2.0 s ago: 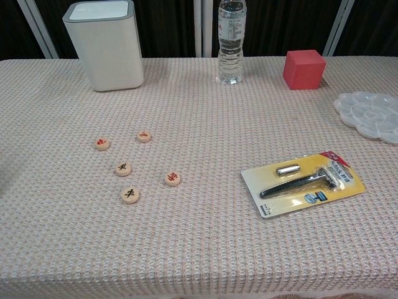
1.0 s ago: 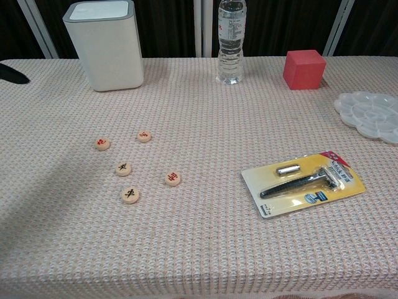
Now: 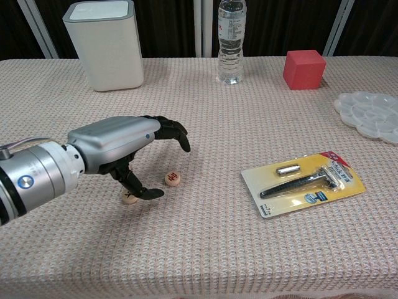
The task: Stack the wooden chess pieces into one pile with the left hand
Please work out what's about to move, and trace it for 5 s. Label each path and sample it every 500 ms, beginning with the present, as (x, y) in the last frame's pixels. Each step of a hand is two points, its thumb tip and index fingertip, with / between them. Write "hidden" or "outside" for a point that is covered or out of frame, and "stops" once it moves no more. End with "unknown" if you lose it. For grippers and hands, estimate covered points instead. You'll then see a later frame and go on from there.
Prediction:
wooden chess piece with red character: (172, 179) (172, 179) (171, 181) (171, 183) (159, 154) (111, 133) (103, 140) stops
left robot hand: (164, 193)/(188, 151) (163, 189)/(177, 168) (164, 188)/(172, 173) (169, 190)/(177, 176) (157, 163)/(164, 148) (111, 140)/(116, 127) (101, 146)/(106, 134) (100, 148)/(104, 136) (102, 145)/(112, 128) (112, 156)/(127, 135) (116, 175)/(134, 153)

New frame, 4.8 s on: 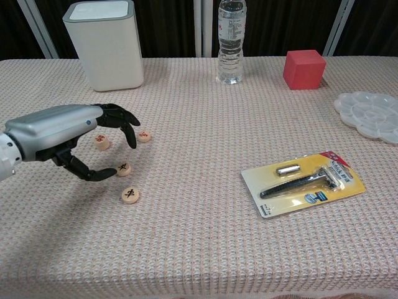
wooden chess piece with black character: (123, 169) (123, 169) (121, 171) (119, 172) (118, 152) (105, 136) (97, 135) stops
left robot hand: (116, 171)/(134, 148) (116, 183)/(134, 161) (118, 181)/(129, 166) (121, 181)/(127, 168) (120, 161)/(126, 148) (108, 144)/(113, 132) (100, 143)/(104, 131) (98, 144)/(103, 133) (100, 143)/(105, 132) (99, 144)/(107, 131) (111, 141)/(122, 126)

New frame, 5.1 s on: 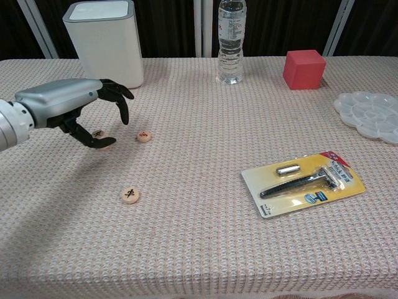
wooden chess piece with red character: (144, 136) (144, 136) (144, 136) (144, 136) (141, 136) (128, 124) (105, 128) (99, 132) (98, 132) (98, 131) hidden
left robot hand: (116, 140)/(126, 124) (133, 143)/(143, 125) (139, 145)/(147, 127) (142, 145)/(147, 130) (140, 143)/(143, 130) (128, 131)/(131, 117) (105, 135)/(108, 122) (99, 139)/(102, 125) (96, 137)/(102, 124) (103, 138)/(114, 121) (120, 194)/(141, 166)

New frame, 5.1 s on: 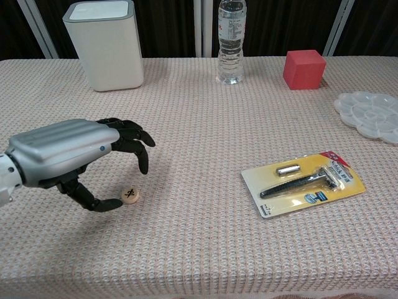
wooden chess piece with black character: (130, 196) (130, 196) (130, 195) (129, 193) (113, 153) (96, 126) (103, 123) (97, 125) (94, 127) stops
left robot hand: (122, 202)/(145, 173) (127, 211)/(147, 184) (126, 206)/(139, 184) (125, 203)/(135, 184) (111, 163)/(118, 145) (96, 135)/(100, 119) (102, 130)/(106, 116) (96, 132)/(100, 118) (92, 133)/(97, 120) (90, 134)/(97, 119) (86, 132)/(98, 114)

